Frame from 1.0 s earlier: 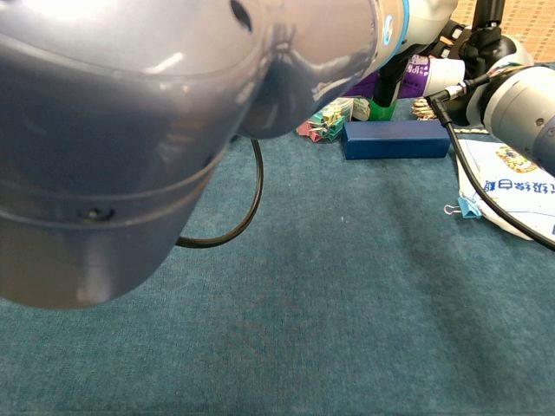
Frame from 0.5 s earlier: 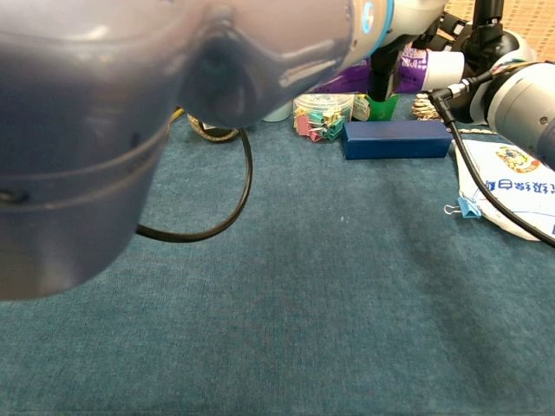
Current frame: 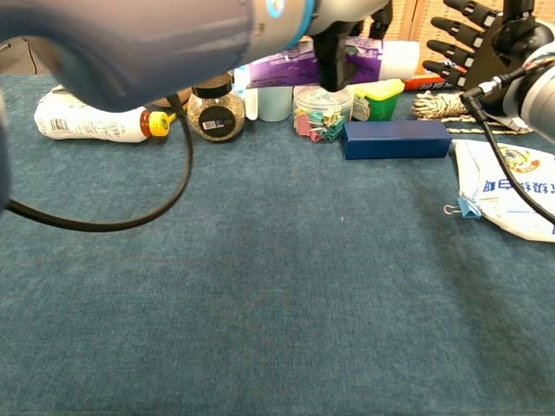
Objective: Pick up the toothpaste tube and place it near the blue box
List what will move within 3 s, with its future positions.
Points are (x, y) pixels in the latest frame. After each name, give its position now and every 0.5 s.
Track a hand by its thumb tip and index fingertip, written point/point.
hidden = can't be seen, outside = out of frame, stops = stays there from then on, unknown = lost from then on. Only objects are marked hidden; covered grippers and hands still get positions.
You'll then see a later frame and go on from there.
purple toothpaste tube: (328, 66) (278, 116) (284, 178) (318, 199) (322, 188) stops
left robot hand: (333, 88)/(376, 36) (281, 135)/(325, 92) (259, 174)/(307, 132) (208, 130)/(263, 96) (99, 38)/(156, 21) outside outside
right robot hand: (503, 38)/(445, 2) (535, 34)/(483, 0) (552, 30)/(507, 0) outside outside outside outside

